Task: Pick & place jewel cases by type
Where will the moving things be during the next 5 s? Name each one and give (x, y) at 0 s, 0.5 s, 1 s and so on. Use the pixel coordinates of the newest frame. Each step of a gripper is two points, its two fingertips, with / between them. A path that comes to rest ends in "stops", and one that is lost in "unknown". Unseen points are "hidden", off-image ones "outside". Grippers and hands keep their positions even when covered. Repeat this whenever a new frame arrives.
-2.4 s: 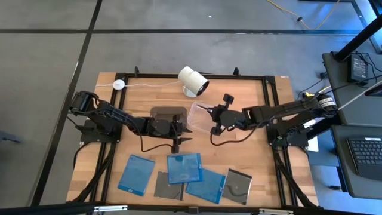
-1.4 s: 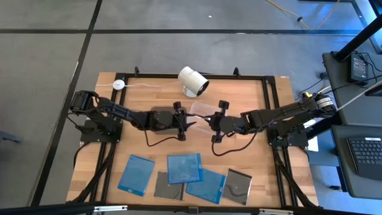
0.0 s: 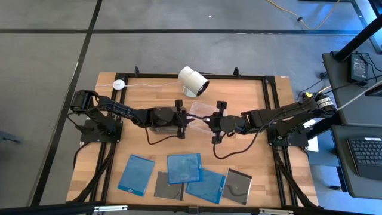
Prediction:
black jewel case: (200, 117) (204, 116) (206, 116) (206, 116) (208, 115) (209, 114) (210, 116) (211, 117) (209, 117) stops
robot's left gripper: (196, 116)/(196, 117) (196, 114)/(196, 116) (196, 115)/(196, 115) (197, 113)/(196, 112) (198, 115)/(198, 114) (201, 113)/(200, 112) (201, 113)/(200, 111) (203, 109)/(202, 107) (202, 97)/(202, 98) (204, 122)/(204, 126) (192, 150)/(190, 154)
robot's right gripper: (203, 120)/(204, 118) (205, 126)/(205, 122) (210, 129)/(210, 125) (210, 129)/(210, 125) (210, 128)/(210, 125) (210, 130)/(210, 127) (210, 129)/(211, 126) (210, 129)/(211, 126) (211, 129)/(211, 126) (210, 137)/(210, 133) (206, 144)/(206, 140)

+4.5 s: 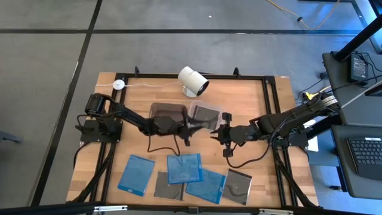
robot's left gripper: (204, 122)/(204, 126) (192, 150)/(190, 154) (182, 165)/(179, 168) (180, 165)/(177, 168) (182, 159)/(179, 163) (173, 159)/(171, 163) (166, 162)/(165, 164) (166, 163)/(166, 163) (172, 160)/(172, 160) (173, 158)/(173, 158) (173, 157)/(173, 157)
robot's right gripper: (210, 137)/(210, 133) (206, 144)/(206, 140) (198, 155)/(198, 152) (201, 156)/(202, 155) (202, 157)/(205, 153) (202, 158)/(207, 154) (199, 160)/(203, 157) (198, 160)/(203, 157) (198, 161)/(203, 158) (201, 167)/(203, 165) (202, 170)/(202, 168)

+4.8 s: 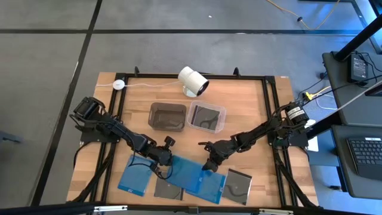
blue disc case: (186, 174) (185, 175) (180, 169) (175, 142) (171, 115) (171, 107) (172, 107) (175, 113) (174, 116) (172, 119) (172, 121)
robot's left gripper: (173, 157)/(173, 157) (171, 157)/(171, 158) (163, 158)/(162, 158) (151, 164)/(151, 165) (154, 164)/(153, 165) (154, 164)/(154, 164) (155, 164)/(155, 164) (155, 162)/(155, 163) (156, 161)/(156, 162) (163, 154)/(163, 154) (166, 152)/(166, 152)
robot's right gripper: (202, 170)/(203, 168) (202, 170)/(202, 169) (198, 166)/(198, 165) (194, 144)/(194, 143) (190, 116)/(190, 114) (184, 105)/(184, 102) (187, 104)/(187, 102) (187, 116)/(187, 114) (186, 118)/(186, 116) (186, 118)/(187, 115) (192, 118)/(192, 114)

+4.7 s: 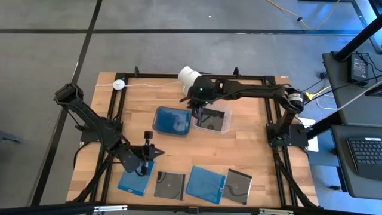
black jewel case: (237, 186) (237, 186) (237, 186) (237, 186) (237, 186) (237, 186) (232, 174) (227, 164) stops
blue disc case: (206, 185) (206, 185) (206, 185) (206, 185) (206, 185) (206, 185) (203, 182) (200, 180) stops
robot's left gripper: (165, 152)/(165, 152) (170, 150)/(170, 151) (185, 151)/(183, 158) (192, 155)/(189, 163) (194, 150)/(191, 158) (194, 150)/(191, 157) (194, 150)/(191, 157) (193, 150)/(190, 157) (194, 150)/(191, 157) (199, 144)/(196, 152) (206, 148)/(203, 155)
robot's right gripper: (187, 109)/(188, 105) (198, 139)/(198, 135) (210, 154)/(211, 150) (231, 175)/(230, 170) (237, 175)/(235, 171) (236, 175)/(234, 171) (230, 167)/(228, 163) (221, 153)/(219, 149) (217, 153)/(215, 149) (235, 164)/(233, 160) (240, 168)/(239, 164)

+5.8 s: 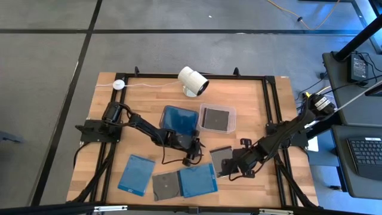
black jewel case: (224, 162) (224, 162) (224, 162) (221, 160) (218, 158) stops
black jewel case: (168, 186) (168, 186) (168, 186) (165, 190) (162, 192) stops
robot's left gripper: (205, 147)/(203, 155) (205, 149)/(203, 156) (204, 149)/(202, 156) (204, 149)/(202, 156) (204, 148)/(202, 155) (203, 148)/(201, 155) (193, 152)/(190, 160) (192, 159)/(191, 166) (196, 152)/(195, 159) stops
robot's right gripper: (239, 164)/(239, 160) (238, 158)/(238, 154) (236, 155)/(235, 151) (228, 152)/(227, 148) (222, 146)/(221, 142) (220, 148)/(220, 144) (227, 160)/(226, 156) (221, 167)/(221, 163) (224, 167)/(224, 163) (221, 166)/(222, 159) (231, 167)/(234, 157)

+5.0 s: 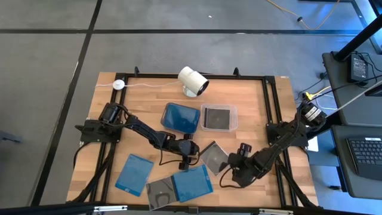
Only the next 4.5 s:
robot's left gripper: (198, 151)/(197, 158) (198, 151)/(197, 158) (200, 153)/(199, 160) (201, 153)/(200, 160) (202, 153)/(200, 160) (203, 153)/(201, 160) (205, 152)/(203, 160) (209, 155)/(205, 162) (210, 157)/(206, 163) (211, 155)/(207, 159)
robot's right gripper: (231, 167)/(234, 157) (231, 166)/(234, 156) (226, 165)/(228, 155) stops

